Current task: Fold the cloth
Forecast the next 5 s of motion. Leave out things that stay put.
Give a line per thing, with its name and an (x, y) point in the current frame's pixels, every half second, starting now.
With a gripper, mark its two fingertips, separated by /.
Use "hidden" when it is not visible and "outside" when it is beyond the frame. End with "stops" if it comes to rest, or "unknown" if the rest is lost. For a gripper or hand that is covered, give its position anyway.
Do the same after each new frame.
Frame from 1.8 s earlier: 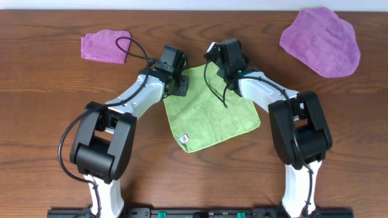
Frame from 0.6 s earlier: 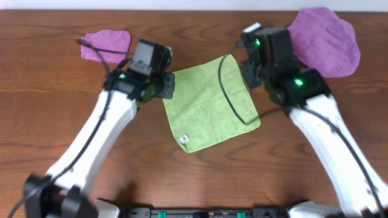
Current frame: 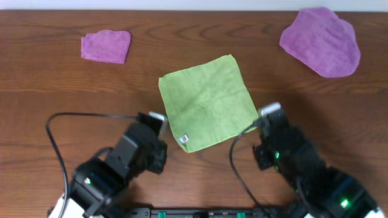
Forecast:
green cloth: (209, 103) (209, 103) (209, 103) (209, 103) (209, 103) (207, 103) (205, 103) (201, 104) (201, 104) (201, 104) (202, 107)
robot's left gripper: (163, 142)/(164, 142) (185, 140)/(185, 140) (188, 145)/(188, 145) (190, 150)/(191, 150) (191, 149)/(192, 149) (183, 150)/(184, 150) (171, 145)/(172, 145) (155, 136)/(155, 136) (160, 135)/(161, 135) stops
robot's right gripper: (258, 129)/(258, 129) (244, 126)/(244, 126) (252, 117)/(252, 117) (247, 120)/(247, 120) (247, 120)/(247, 120) (247, 120)/(247, 120) (247, 120)/(247, 120) (241, 122)/(241, 122) (229, 131)/(229, 131) (226, 131)/(226, 131) (229, 137)/(229, 137)

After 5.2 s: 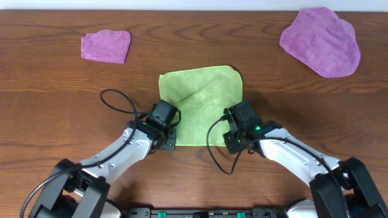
green cloth: (202, 108) (203, 112) (205, 114) stops
robot's left gripper: (165, 139)/(166, 139) (179, 153)/(179, 153) (176, 154)/(177, 154) (184, 138)/(184, 138) (169, 125)/(170, 125) (140, 154)/(140, 154) (153, 145)/(154, 145) (158, 113)/(159, 113) (127, 86)/(133, 86) (114, 84)/(145, 87) (114, 89)/(145, 93)
robot's right gripper: (232, 141)/(232, 141) (235, 147)/(235, 147) (241, 150)/(241, 150) (241, 148)/(241, 148) (254, 112)/(254, 112) (284, 150)/(284, 150) (274, 139)/(274, 139) (271, 107)/(271, 107) (305, 84)/(305, 84) (286, 83)/(323, 84) (283, 88)/(320, 89)

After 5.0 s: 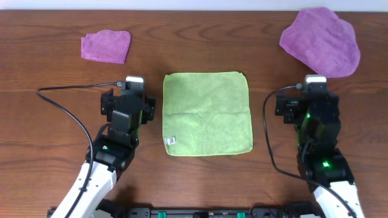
robot's left gripper: (114, 89)/(145, 93) (107, 100)/(141, 97) (133, 128)/(163, 131) (141, 133)/(170, 139) (163, 144)/(188, 156) (176, 147)/(199, 161) (180, 144)/(202, 160) (186, 145)/(207, 161) (168, 143)/(193, 150) (159, 150)/(187, 152) (159, 157)/(185, 155)
robot's right gripper: (283, 89)/(319, 89) (282, 108)/(321, 107) (265, 129)/(299, 129) (250, 144)/(278, 145) (236, 151)/(259, 155) (232, 155)/(253, 160) (229, 158)/(249, 162) (228, 155)/(248, 158) (235, 152)/(254, 155) (240, 152)/(259, 159) (239, 149)/(259, 156)

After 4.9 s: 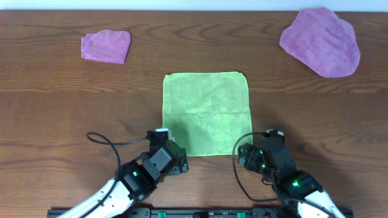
green cloth: (207, 114) (207, 114) (207, 114) (207, 114) (207, 114) (207, 114) (207, 109) (207, 104) (206, 99) (206, 95) (206, 92)
robot's left gripper: (160, 156)/(185, 154) (158, 156)/(181, 152) (167, 154)/(185, 151) (164, 152)/(180, 148) (167, 150)/(179, 147) (174, 147)/(175, 147) (178, 143)/(178, 143) (169, 122)/(170, 122) (168, 111)/(169, 111) (169, 95)/(170, 95) (164, 87)/(165, 87)
robot's right gripper: (239, 148)/(259, 156) (240, 147)/(257, 153) (242, 146)/(257, 152) (244, 143)/(253, 147) (242, 143)/(250, 146) (246, 147)/(246, 147) (245, 141)/(245, 141) (248, 123)/(248, 123) (251, 112)/(251, 112) (249, 98)/(249, 98) (247, 83)/(247, 83)

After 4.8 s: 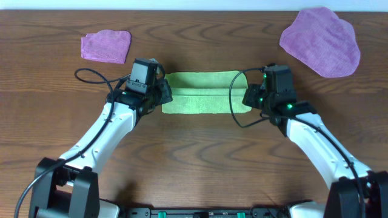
green cloth: (206, 93) (206, 91) (206, 89) stops
robot's left gripper: (165, 91)/(166, 90) (166, 80)/(167, 80) (166, 76)/(166, 76) (161, 69)/(161, 68) (162, 71)/(162, 71) (162, 83)/(163, 83) (166, 92)/(166, 92) (165, 92)/(166, 92) (164, 89)/(165, 89) (164, 90)/(165, 90) (150, 91)/(174, 88)
robot's right gripper: (249, 90)/(249, 90) (245, 80)/(245, 80) (247, 75)/(247, 75) (245, 63)/(245, 63) (245, 70)/(245, 70) (248, 83)/(248, 83) (251, 89)/(251, 89) (251, 87)/(251, 87) (250, 85)/(250, 85) (249, 87)/(249, 87) (238, 85)/(261, 91)

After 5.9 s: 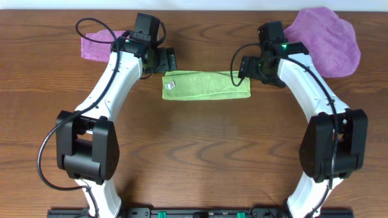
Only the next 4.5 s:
robot's left gripper: (146, 67)/(172, 63) (149, 78)/(175, 74) (153, 83)/(180, 81) (125, 89)/(160, 87) (122, 141)/(153, 138) (123, 130)/(154, 126) (130, 128)/(160, 124) (121, 131)/(153, 130) (125, 127)/(154, 122) (144, 115)/(170, 112)
robot's right gripper: (243, 73)/(271, 80) (236, 77)/(262, 83) (241, 84)/(268, 90) (265, 84)/(299, 89) (265, 135)/(297, 140) (264, 127)/(294, 133) (263, 127)/(293, 133) (268, 132)/(299, 135) (254, 127)/(282, 130) (244, 116)/(268, 121)

